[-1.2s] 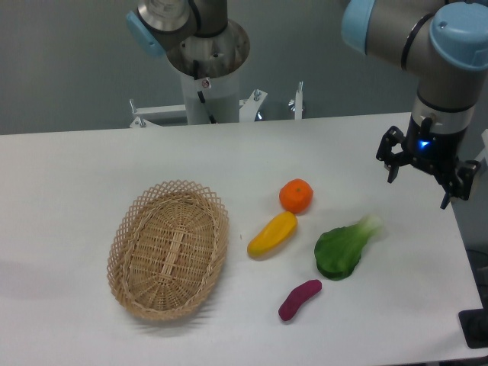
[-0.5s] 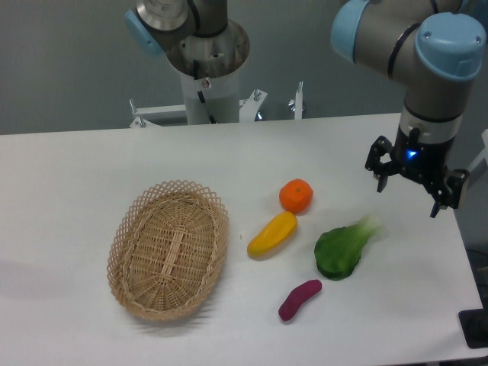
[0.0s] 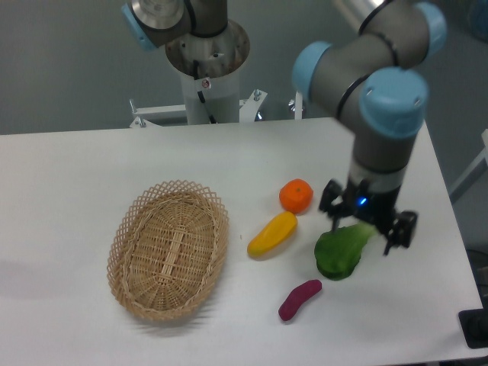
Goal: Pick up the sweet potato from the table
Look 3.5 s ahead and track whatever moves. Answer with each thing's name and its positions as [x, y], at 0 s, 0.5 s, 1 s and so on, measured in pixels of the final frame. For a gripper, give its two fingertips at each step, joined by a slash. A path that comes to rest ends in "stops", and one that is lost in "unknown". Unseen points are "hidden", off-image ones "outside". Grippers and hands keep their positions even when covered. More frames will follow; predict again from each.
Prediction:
purple sweet potato: [300, 299] [300, 299] [300, 299] [302, 298] [305, 297] [320, 286] [360, 250] [390, 218]
gripper: [387, 246]/[339, 224] [331, 300]/[286, 282] [318, 312]/[279, 291] [309, 309]/[273, 288] [299, 307]/[287, 299] [316, 300]/[305, 293] [361, 258]/[349, 250] [399, 214]/[386, 206]

